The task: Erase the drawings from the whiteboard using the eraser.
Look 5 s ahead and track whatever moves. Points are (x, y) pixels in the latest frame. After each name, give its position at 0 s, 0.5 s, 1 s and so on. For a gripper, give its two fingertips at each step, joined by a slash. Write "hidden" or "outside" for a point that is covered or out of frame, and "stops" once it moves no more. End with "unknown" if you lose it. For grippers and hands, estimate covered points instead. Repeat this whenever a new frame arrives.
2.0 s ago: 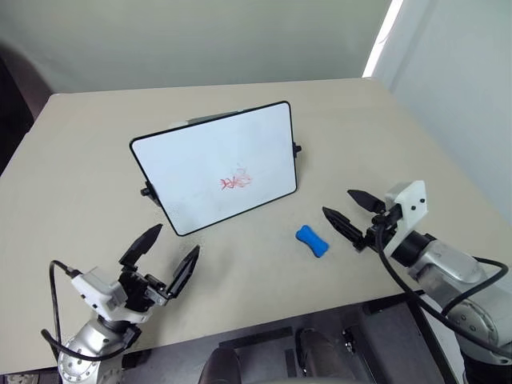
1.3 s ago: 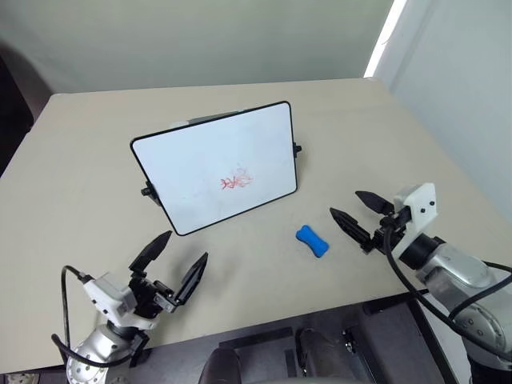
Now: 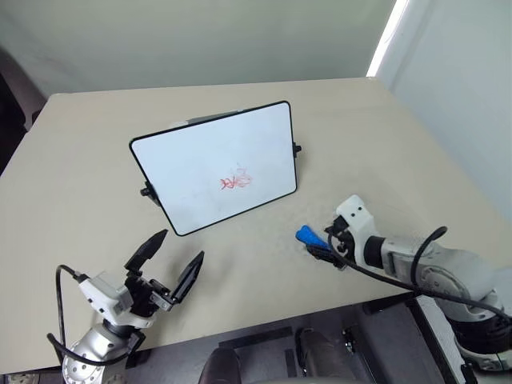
blue bone-shaped eraser: (312, 241) (312, 241) (313, 241) (305, 160) (264, 168) (249, 190) (250, 173) (254, 184) (254, 170) (254, 182) (250, 179)
left gripper: (167, 229)/(203, 250) (167, 228)/(203, 250) (167, 228)/(203, 250) (169, 229)/(205, 250) (165, 227)/(201, 248) (158, 226)/(195, 247) stops
right gripper: (306, 246)/(324, 230) (307, 248)/(323, 234) (310, 244)/(319, 238) (299, 165)/(310, 160) (260, 172)/(270, 167) (246, 194)/(255, 188) (248, 177)/(256, 171) (251, 188)/(259, 181) (250, 174)/(258, 166) (251, 186)/(259, 179) (248, 183)/(255, 176)

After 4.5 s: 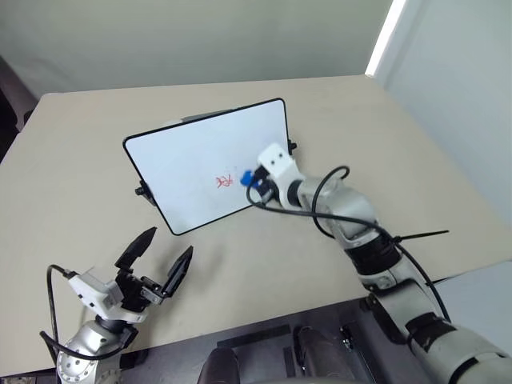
blue bone-shaped eraser: (254, 182) (250, 179) (246, 177) (245, 178) (239, 164) (246, 191) (234, 154) (237, 198) (228, 168) (228, 194) (226, 166)
right gripper: (251, 186)/(259, 179) (248, 183)/(255, 176) (244, 181)/(251, 173) (242, 182)/(249, 175) (236, 168)/(244, 160) (243, 195)/(250, 188) (232, 158)/(238, 150) (235, 202)/(242, 194) (227, 173)/(233, 165) (227, 198)/(232, 190) (225, 170)/(230, 162)

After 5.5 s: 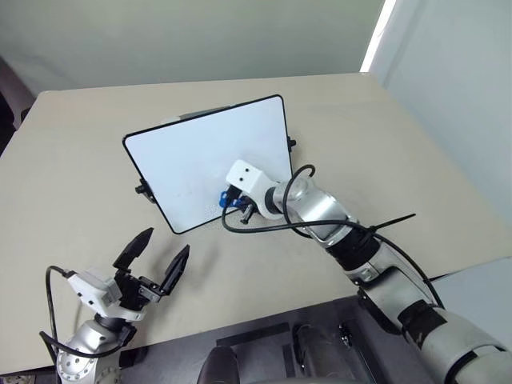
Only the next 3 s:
blue bone-shaped eraser: (234, 201) (229, 160) (250, 172) (294, 178) (345, 196) (342, 217) (344, 218)
left gripper: (153, 227)/(189, 244) (154, 226)/(190, 243) (154, 226)/(190, 243) (156, 227)/(192, 244) (161, 229)/(196, 247) (168, 230)/(203, 249) (186, 233)/(220, 254)
right gripper: (234, 206)/(239, 198) (228, 165)/(234, 157) (249, 177)/(255, 169) (292, 182)/(299, 175) (341, 200)/(350, 194) (335, 221)/(348, 212) (327, 223)/(350, 209)

